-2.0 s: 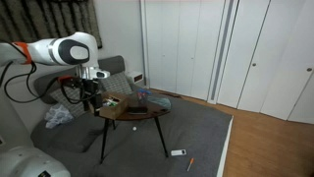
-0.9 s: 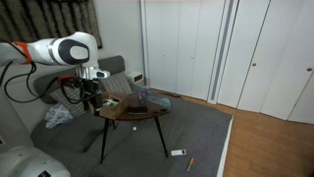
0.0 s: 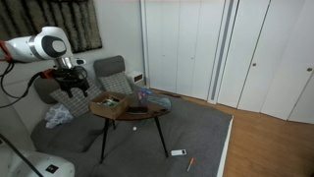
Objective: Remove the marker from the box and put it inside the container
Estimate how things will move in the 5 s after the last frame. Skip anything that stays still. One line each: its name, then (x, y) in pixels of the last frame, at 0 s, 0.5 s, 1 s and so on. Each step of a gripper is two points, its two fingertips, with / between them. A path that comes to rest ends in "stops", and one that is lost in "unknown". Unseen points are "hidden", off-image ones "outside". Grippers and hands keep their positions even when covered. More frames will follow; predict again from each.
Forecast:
gripper: (87, 96)/(73, 97) (103, 90)/(89, 92) (112, 89)/(100, 91) (112, 89)/(100, 91) (112, 90)/(100, 93) (114, 92)/(104, 95) (116, 93)/(107, 97) (116, 95)/(110, 98) (117, 96)/(112, 99) (118, 98)/(114, 101) (118, 99)/(115, 102)

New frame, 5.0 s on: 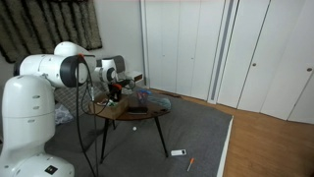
black marker: (114, 99) (116, 100) (116, 96) (117, 93) (118, 91) (119, 91) (123, 91) (130, 90) (135, 89) (138, 88) (137, 87)
gripper: (118, 99)/(115, 102) (118, 100)/(116, 101) (118, 95)/(116, 97) (120, 91)/(118, 92) (120, 91)/(118, 93) (121, 91)/(119, 92) (125, 91)/(123, 92) (132, 90)/(129, 91) (136, 89)/(134, 90) (140, 89)/(138, 90) (139, 87)/(137, 88)

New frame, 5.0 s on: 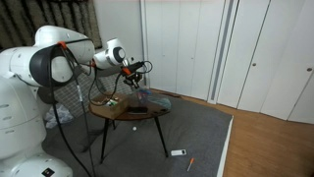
black marker: (137, 87) (137, 85) (137, 83) (137, 80) (139, 78) (141, 78) (141, 80) (140, 84) (139, 87) (139, 91) (141, 97)
gripper: (139, 87)/(137, 88) (139, 85)/(137, 87) (139, 81)/(138, 83) (140, 78)/(139, 80) (140, 75)/(140, 77) (141, 75)/(141, 77) (141, 77)/(141, 78) (140, 82)/(140, 83) (139, 83)/(139, 84) (138, 84)/(138, 86) (137, 83)/(137, 86)

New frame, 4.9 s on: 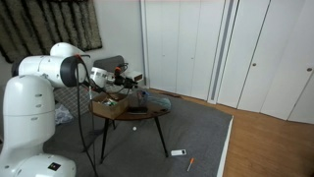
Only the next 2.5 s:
gripper: (137, 83)/(137, 87) (136, 77)/(135, 83) (135, 76)/(130, 81) (129, 76)/(121, 81) (126, 78)/(116, 82) (125, 75)/(113, 79)

